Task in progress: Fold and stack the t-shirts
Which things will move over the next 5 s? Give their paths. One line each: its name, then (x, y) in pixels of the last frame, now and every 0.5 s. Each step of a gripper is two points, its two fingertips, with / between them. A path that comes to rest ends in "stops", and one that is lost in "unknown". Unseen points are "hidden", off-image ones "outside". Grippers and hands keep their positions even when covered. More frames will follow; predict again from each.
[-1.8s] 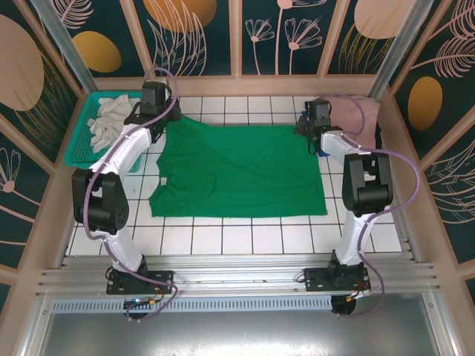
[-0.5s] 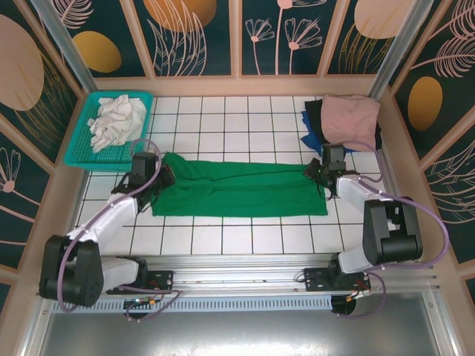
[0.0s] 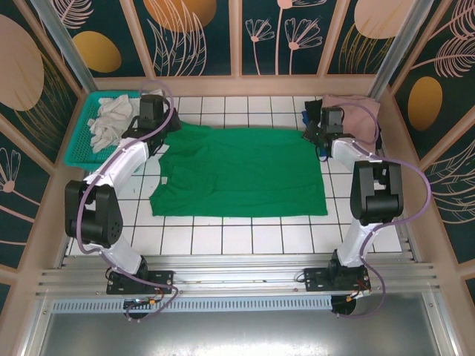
green t-shirt: (239, 171) (239, 187) (238, 188) (238, 188) (238, 188) (238, 188) (238, 188) (239, 184) (240, 182) (238, 187) (238, 187)
robot's left gripper: (171, 116)/(171, 116) (165, 161)/(165, 161) (166, 183)/(166, 183) (167, 184)/(167, 184) (168, 184)/(168, 184) (168, 185)/(168, 185) (168, 185)/(168, 185) (168, 179)/(169, 179) (171, 122)/(171, 122) (168, 176)/(168, 176) (170, 185)/(171, 185)
robot's right gripper: (311, 132)/(311, 132) (312, 163)/(312, 163) (310, 173)/(315, 176) (314, 172)/(320, 177) (311, 169)/(318, 175) (308, 168)/(316, 173) (307, 172)/(315, 177) (312, 172)/(312, 172) (313, 135)/(313, 135) (315, 173)/(315, 173) (313, 179)/(313, 179)

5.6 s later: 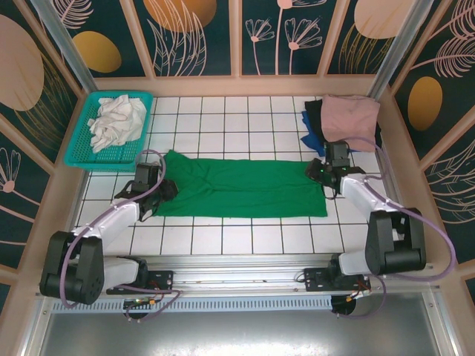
green t-shirt: (238, 187) (238, 187) (238, 188) (238, 188) (238, 188) (239, 184) (242, 176) (242, 174) (238, 175) (234, 173) (234, 173)
robot's left gripper: (165, 190)/(172, 187) (178, 174)/(189, 171) (189, 193)/(199, 191) (194, 198)/(203, 197) (201, 202)/(209, 201) (195, 192)/(206, 187) (196, 145)/(209, 140) (200, 138)/(214, 134) (224, 114)/(236, 111) (202, 113)/(222, 109) (193, 218)/(210, 215)
robot's right gripper: (310, 170)/(317, 173) (299, 179)/(306, 183) (298, 176)/(305, 180) (297, 176)/(305, 180) (297, 176)/(305, 180) (290, 175)/(299, 179) (283, 194)/(295, 198) (264, 189)/(278, 192) (226, 203)/(243, 206) (261, 200)/(279, 206) (266, 217)/(282, 221)

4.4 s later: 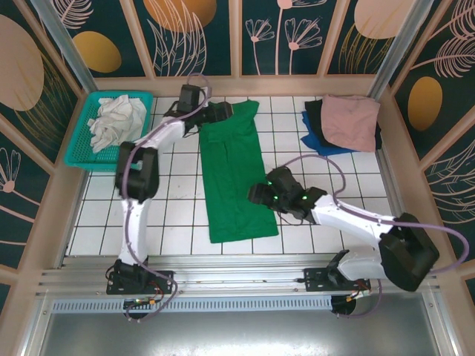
green t-shirt: (234, 173) (234, 173) (234, 173) (234, 173) (234, 173) (233, 174) (233, 174) (233, 174) (233, 174) (232, 166) (231, 151)
robot's left gripper: (210, 114)/(229, 110) (195, 200)/(212, 197) (205, 232)/(220, 230) (207, 235)/(210, 234) (208, 234)/(208, 234) (202, 235)/(203, 235) (199, 237)/(212, 233) (201, 236)/(205, 236) (211, 237)/(221, 235) (215, 229)/(215, 229) (205, 167)/(205, 167)
robot's right gripper: (252, 195)/(270, 200) (267, 216)/(283, 220) (265, 225)/(279, 227) (268, 227)/(275, 228) (274, 224)/(274, 224) (275, 227)/(275, 227) (269, 228)/(276, 229) (273, 226)/(273, 226) (273, 225)/(273, 225) (270, 216)/(270, 216) (262, 162)/(262, 162)

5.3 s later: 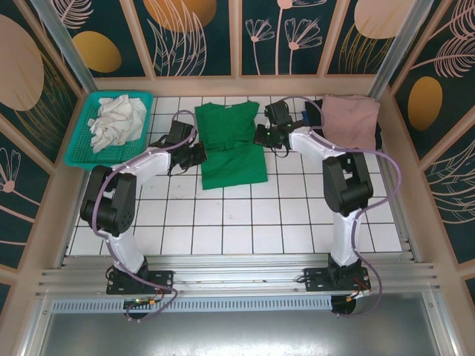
robot's left gripper: (203, 157)/(203, 157) (203, 158)/(203, 158) (203, 181)/(203, 181) (206, 165)/(206, 165) (203, 160)/(203, 160) (197, 153)/(201, 151) (205, 154)/(212, 153) (205, 176)/(214, 175) (221, 151)/(229, 149) (226, 143)/(234, 141) (210, 140)/(222, 138)
robot's right gripper: (258, 139)/(258, 139) (258, 149)/(258, 149) (264, 174)/(264, 174) (258, 153)/(258, 153) (258, 144)/(258, 144) (268, 138)/(275, 141) (241, 149)/(246, 150) (241, 133)/(248, 135) (253, 156)/(262, 158) (252, 178)/(260, 180) (248, 165)/(258, 168)

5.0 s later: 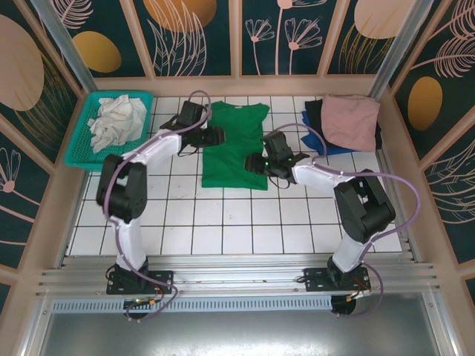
green t-shirt: (235, 146) (235, 147) (235, 151) (234, 152) (233, 153) (231, 154) (228, 155) (226, 153) (226, 148) (226, 144) (226, 138)
robot's left gripper: (210, 140)/(221, 138) (206, 189)/(213, 188) (197, 193)/(207, 191) (196, 193)/(204, 191) (204, 190)/(204, 190) (202, 183)/(202, 183) (191, 192)/(191, 192) (191, 154)/(191, 154) (191, 131)/(191, 131) (191, 122)/(191, 122) (183, 121)/(192, 118)
robot's right gripper: (248, 165)/(258, 167) (250, 179)/(258, 181) (262, 188)/(273, 191) (254, 194)/(265, 197) (260, 195)/(263, 195) (261, 190)/(261, 190) (260, 189)/(260, 189) (258, 155)/(258, 155) (255, 129)/(255, 129) (253, 122)/(253, 122) (255, 115)/(264, 118)

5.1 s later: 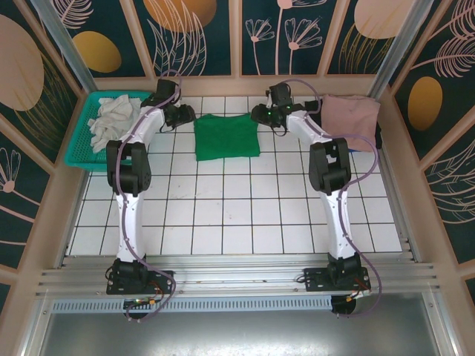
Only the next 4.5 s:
green t-shirt: (226, 136) (232, 152) (238, 167) (242, 179) (242, 181) (240, 187) (240, 187) (246, 186) (257, 182) (307, 131)
robot's left gripper: (183, 121)/(191, 117) (196, 137)/(204, 134) (172, 140)/(193, 133) (191, 173)/(210, 167) (203, 165)/(216, 161) (200, 156)/(217, 153) (194, 168)/(211, 165) (193, 169)/(209, 167) (189, 170)/(206, 169) (186, 170)/(203, 169)
robot's right gripper: (254, 116)/(262, 118) (242, 122)/(248, 123) (252, 171)/(261, 173) (258, 156)/(273, 159) (256, 178)/(269, 180) (253, 179)/(268, 183) (253, 176)/(269, 179) (261, 178)/(271, 180) (272, 170)/(273, 170) (314, 99)/(315, 99)

